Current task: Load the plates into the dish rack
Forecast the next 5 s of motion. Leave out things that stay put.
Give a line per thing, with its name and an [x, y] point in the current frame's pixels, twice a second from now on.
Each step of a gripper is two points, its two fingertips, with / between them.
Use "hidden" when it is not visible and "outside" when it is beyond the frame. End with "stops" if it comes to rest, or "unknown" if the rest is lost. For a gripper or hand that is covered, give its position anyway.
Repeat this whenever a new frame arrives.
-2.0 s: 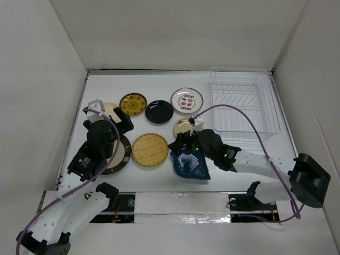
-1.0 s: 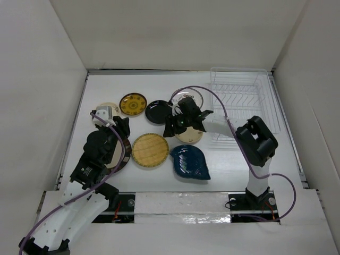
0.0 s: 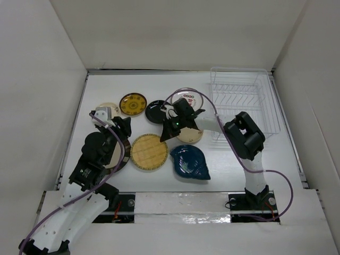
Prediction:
woven bamboo plate: [149, 152] [172, 109] [256, 69] [275, 75] hidden hidden hidden hidden [263, 88] stops
robot's left gripper: [120, 117]/[129, 117] [118, 118]/[127, 119] [118, 120]/[127, 122] [117, 122]/[127, 123] [117, 121]/[127, 123] [117, 121]/[128, 123] [118, 122]/[128, 123] [118, 122]/[128, 123] [120, 121]/[130, 123] [126, 121]/[128, 121] [126, 121]/[131, 122]
robot's right gripper: [161, 140]/[161, 140] [177, 108]/[177, 108] [268, 71]/[268, 71] [284, 75]/[284, 75] [276, 76]/[276, 76] [279, 76]/[279, 76] [277, 74]/[277, 74] [271, 82]/[272, 82] [250, 70]/[252, 70] [172, 98]/[176, 98] [167, 113]/[173, 114]

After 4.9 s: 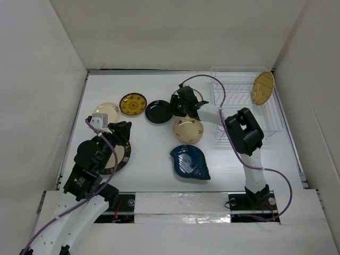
small black plate: [159, 112] [158, 111] [157, 111] [162, 101] hidden hidden hidden hidden [255, 90] stops
robot's left gripper: [126, 121]/[130, 122] [126, 121]/[131, 122] [126, 121]/[131, 122] [126, 121]/[131, 122] [120, 122]/[126, 123] [119, 123]/[125, 124] [120, 123]/[125, 124] [121, 123]/[126, 124] [120, 123]/[126, 124] [126, 123]/[127, 123] [128, 121]/[131, 121]
robot's right gripper: [167, 112]/[173, 113] [169, 114]/[174, 115] [170, 114]/[171, 114] [175, 109]/[175, 109] [251, 66]/[251, 66] [270, 74]/[270, 74] [273, 75]/[273, 75] [273, 77]/[273, 77] [260, 81]/[268, 83] [204, 127]/[204, 127] [198, 158]/[208, 158]

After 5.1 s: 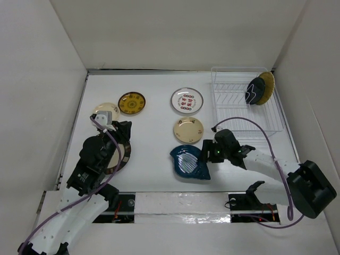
blue leaf-shaped plate: [190, 163] [187, 159] [210, 91] hidden hidden hidden hidden [248, 89] stops
robot's right gripper: [197, 159]/[206, 159] [195, 160]/[195, 160] [232, 80]/[232, 80] [265, 73]/[265, 73] [267, 74]/[267, 74] [258, 80]/[262, 80] [243, 66]/[244, 66] [168, 118]/[172, 117] [138, 107]/[147, 108] [139, 108]/[139, 108] [144, 104]/[144, 104]

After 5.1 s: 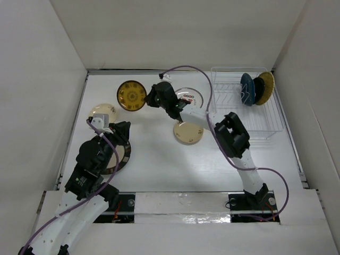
yellow patterned plate with dark rim: [132, 96] [228, 65] [252, 69] hidden [245, 81] [242, 88] [243, 91] stops
beige plate with small floral marks: [189, 130] [189, 130] [189, 130] [189, 130] [189, 130] [189, 130] [189, 130] [189, 130] [189, 130] [186, 131] [177, 133]
robot's left gripper: [126, 121]/[129, 122] [123, 122]/[126, 123] [122, 123]/[126, 124] [122, 123]/[126, 124] [122, 123]/[126, 124] [123, 123]/[127, 124] [129, 122]/[132, 123] [153, 126]/[157, 126] [170, 132]/[178, 131] [175, 127]/[176, 126] [159, 121]/[160, 121]
robot's right gripper: [146, 98]/[146, 98] [236, 73]/[236, 73] [263, 79]/[263, 79] [252, 82]/[252, 82] [251, 77]/[251, 77] [244, 87]/[244, 87] [233, 81]/[233, 81] [196, 118]/[196, 118] [194, 121]/[194, 121] [190, 122]/[191, 122] [185, 122]/[196, 120]

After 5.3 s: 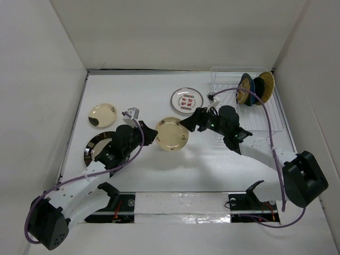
beige plate with small floral marks: [172, 134] [172, 134] [176, 113] [228, 79] [243, 77] [244, 79] [241, 88] stops
robot's left gripper: [156, 131]/[157, 131] [155, 131]/[156, 131] [149, 126]/[160, 126] [150, 127]/[159, 127] [152, 129]/[161, 130] [153, 130]/[162, 130] [155, 130]/[161, 130] [157, 119]/[158, 119] [164, 108]/[173, 105] [170, 103]/[176, 101] [175, 106]/[176, 106]
robot's right gripper: [180, 122]/[188, 120] [177, 122]/[180, 121] [186, 102]/[186, 102] [243, 68]/[243, 68] [250, 68]/[250, 68] [253, 68]/[253, 68] [236, 82]/[249, 80] [226, 75]/[226, 75] [201, 117]/[206, 117] [198, 121]/[203, 119] [197, 121]/[202, 120]

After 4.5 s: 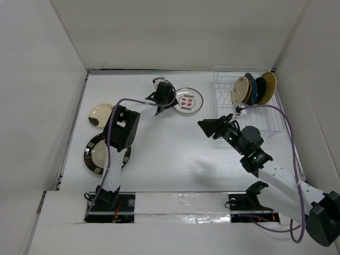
white plate with red characters: [187, 101] [189, 105] [177, 111] [170, 116] [176, 112] [193, 92] hidden hidden [237, 88] stops
robot's left gripper: [170, 103]/[176, 101] [174, 107]/[175, 107] [157, 114]/[158, 114] [150, 117]/[151, 117] [153, 122]/[154, 122] [137, 121]/[148, 119] [139, 122]/[150, 121] [140, 123]/[151, 121] [140, 122]/[147, 122] [127, 116]/[129, 116] [122, 120]/[126, 119]
robot's right gripper: [198, 121]/[203, 119] [197, 121]/[201, 120] [191, 124]/[198, 123] [182, 128]/[193, 126] [184, 124]/[184, 124] [234, 77]/[234, 77] [256, 78]/[256, 78] [245, 84]/[245, 84] [223, 79]/[225, 80] [140, 129]/[147, 126] [124, 152]/[130, 150]

